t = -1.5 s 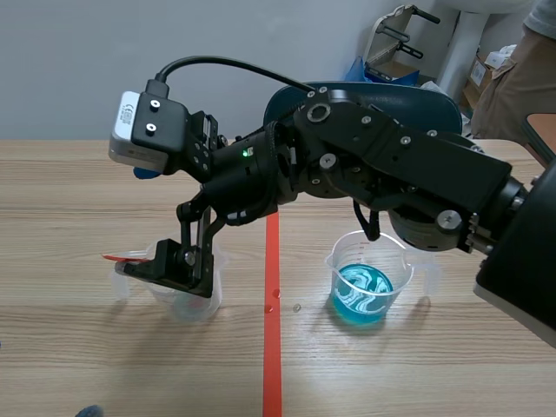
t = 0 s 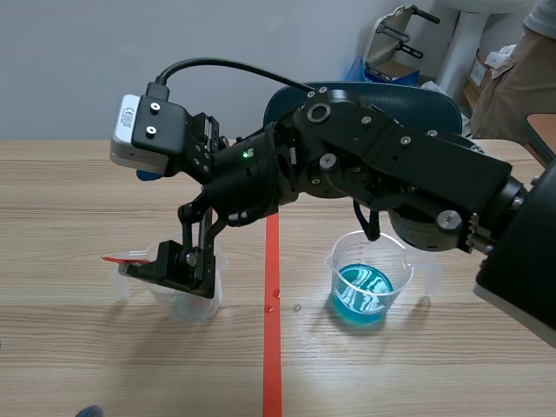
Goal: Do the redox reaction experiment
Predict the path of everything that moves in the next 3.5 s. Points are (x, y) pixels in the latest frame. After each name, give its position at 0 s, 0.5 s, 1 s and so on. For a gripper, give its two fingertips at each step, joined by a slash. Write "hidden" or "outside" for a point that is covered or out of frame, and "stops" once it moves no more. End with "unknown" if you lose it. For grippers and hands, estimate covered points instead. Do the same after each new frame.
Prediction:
metal spoon with red handle: (155, 273) (155, 273) (155, 273) (158, 280) (163, 291) (168, 294) stops
robot's left gripper: outside/(83, 408) outside/(83, 408) outside/(83, 408) outside/(83, 408) outside/(83, 408) outside/(83, 408) outside/(79, 405) outside/(41, 331)
robot's right gripper: (125, 260)/(143, 174) (125, 260)/(143, 174) (125, 260)/(143, 174) (125, 260)/(143, 174) (141, 295)/(164, 198) (227, 291)/(273, 184) (388, 245)/(441, 171) (429, 219)/(479, 146)

